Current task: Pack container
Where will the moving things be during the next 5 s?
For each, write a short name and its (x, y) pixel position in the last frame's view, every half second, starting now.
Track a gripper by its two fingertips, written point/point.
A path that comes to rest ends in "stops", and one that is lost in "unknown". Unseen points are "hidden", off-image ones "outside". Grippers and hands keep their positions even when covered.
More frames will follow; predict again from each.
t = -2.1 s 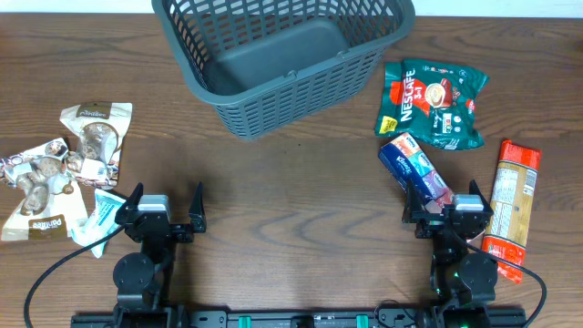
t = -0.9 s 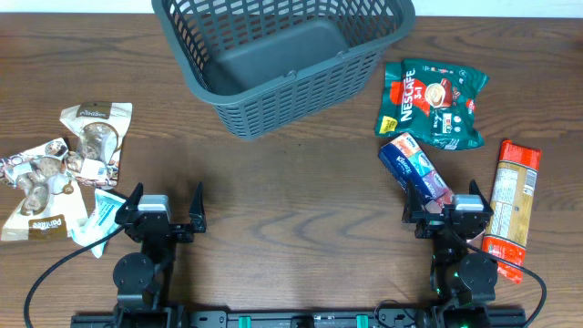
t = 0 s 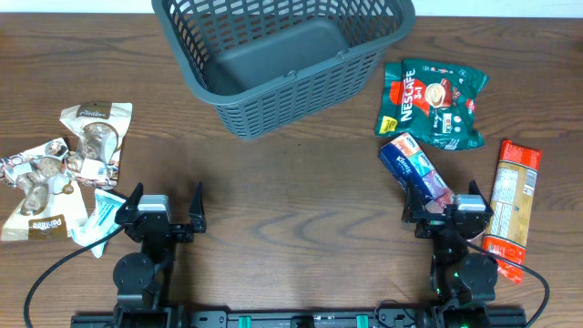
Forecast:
grey plastic basket: (283, 56) (283, 56) (283, 56) (283, 56) (283, 56) (283, 56) (285, 56) (294, 57) (303, 59) (307, 61) (312, 62)
robot's left gripper: (144, 185)/(193, 185) (134, 184)/(183, 176) (125, 134)/(179, 122) (169, 118)/(216, 112) (212, 117)/(223, 117) (211, 115)/(222, 115) (209, 111)/(221, 110) (207, 107)/(219, 106) (203, 103)/(215, 102) stops
robot's right gripper: (414, 181)/(464, 183) (417, 158)/(468, 156) (396, 44)/(449, 32) outside outside (379, 22)/(379, 22) (378, 31)/(378, 31) (375, 49)/(375, 49) (372, 74)/(372, 74) (365, 82)/(365, 82) (368, 94)/(368, 94)

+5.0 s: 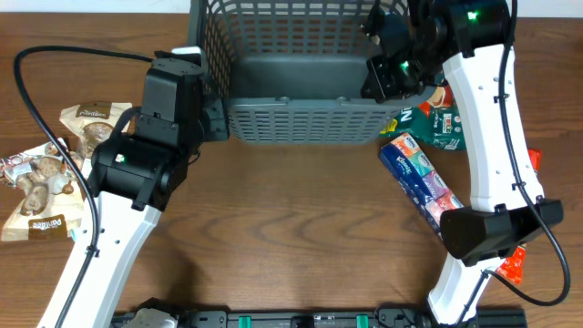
grey plastic basket: (312, 62) (312, 62) (312, 62) (312, 62) (311, 62) (310, 62) (292, 62) (278, 62) (271, 63) stops
robot's left gripper: (201, 101)/(213, 100) (186, 102)/(209, 101) (138, 138)/(196, 134) (131, 143)/(191, 138) (131, 143)/(191, 138) (131, 143)/(191, 138) (131, 144)/(191, 139) (131, 144)/(191, 139) (130, 147)/(190, 142) stops
robot's right gripper: (368, 94)/(368, 94) (367, 59)/(369, 58) (433, 4)/(470, 2) (498, 23)/(512, 25) (461, 40)/(468, 41) (435, 35)/(441, 35) (416, 35)/(421, 34) (404, 41)/(443, 35) (485, 47)/(542, 61) (525, 82)/(577, 98) (472, 104)/(508, 113)

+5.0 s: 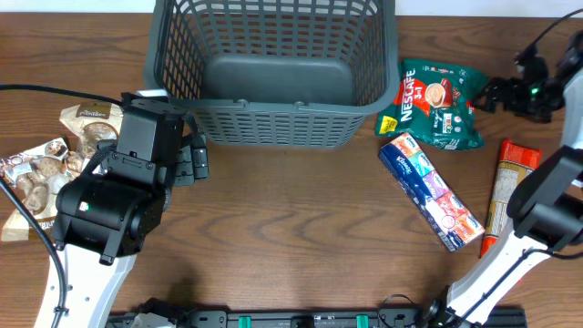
green Nescafe bag: (431, 103) (428, 101) (426, 97) (430, 106) (454, 58) (381, 32) (268, 50) (283, 76) (296, 81) stops
robot's right gripper: (472, 104)/(508, 113) (434, 106)/(467, 112) (444, 109)/(445, 109) (444, 116)/(445, 117) (511, 42)/(513, 42) outside (296, 35)/(297, 34) (290, 79)/(302, 59) (290, 50)/(313, 18) (470, 58)/(529, 42) (447, 198)/(501, 185)

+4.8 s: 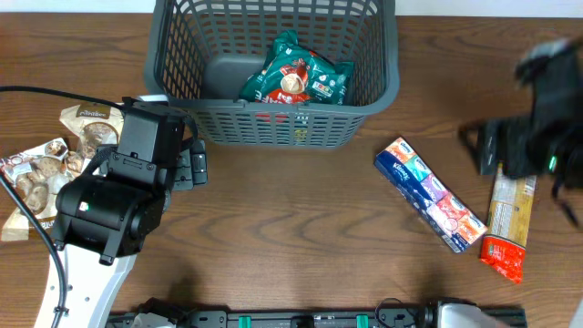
blue Kleenex tissue multipack: (430, 195) (430, 195) (430, 195) (431, 194) (438, 165) (455, 93) (422, 49) (312, 45) (270, 77) (268, 102) (265, 104)
robot's right gripper: (466, 130)/(525, 117) (435, 205)/(484, 187) (414, 190)/(449, 169) (400, 194)/(430, 177) (414, 183)/(417, 182) (432, 111)/(437, 110) outside (275, 5)/outside (258, 90)/(265, 62) (267, 41)/outside (528, 58)/outside

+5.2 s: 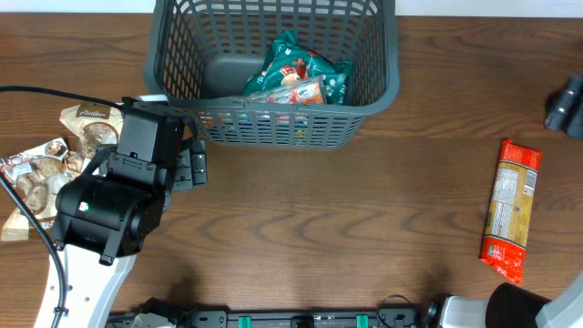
orange spaghetti packet: (511, 210) (511, 210) (511, 210) (511, 210) (510, 209) (504, 203) (493, 178) (465, 87) (398, 39) (273, 56) (286, 88)
robot's right gripper: (558, 104)/outside (499, 199)/(559, 228) (502, 201)/(549, 231) (495, 189)/(538, 214) (490, 186)/(529, 209) (498, 183)/(517, 194) (495, 175)/(496, 176) (515, 28)/(517, 28) outside (262, 49)/(263, 48) (258, 81)/(272, 45)

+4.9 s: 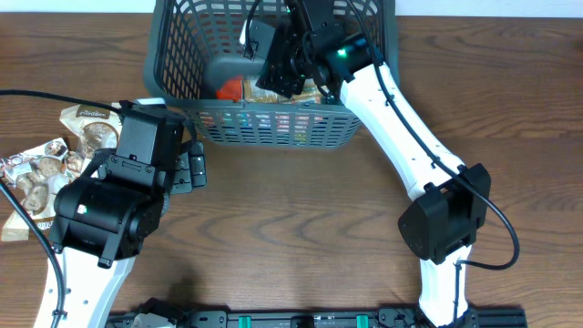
robot's left gripper: (127, 159)/(187, 154) (127, 160)/(186, 155) (40, 220)/(110, 195) (65, 255)/(134, 241) (36, 271)/(110, 254) (64, 206)/(125, 201) (57, 196)/(111, 186) (54, 201)/(103, 204) (66, 211)/(110, 219) (81, 217)/(122, 227) (110, 211)/(119, 212)
robot's right gripper: (260, 82)/(272, 48) (270, 14)/outside outside (452, 28)/(504, 30) (445, 38)/(496, 36) (445, 39)/(496, 34) (444, 41)/(495, 34) (443, 47)/(494, 40) stops

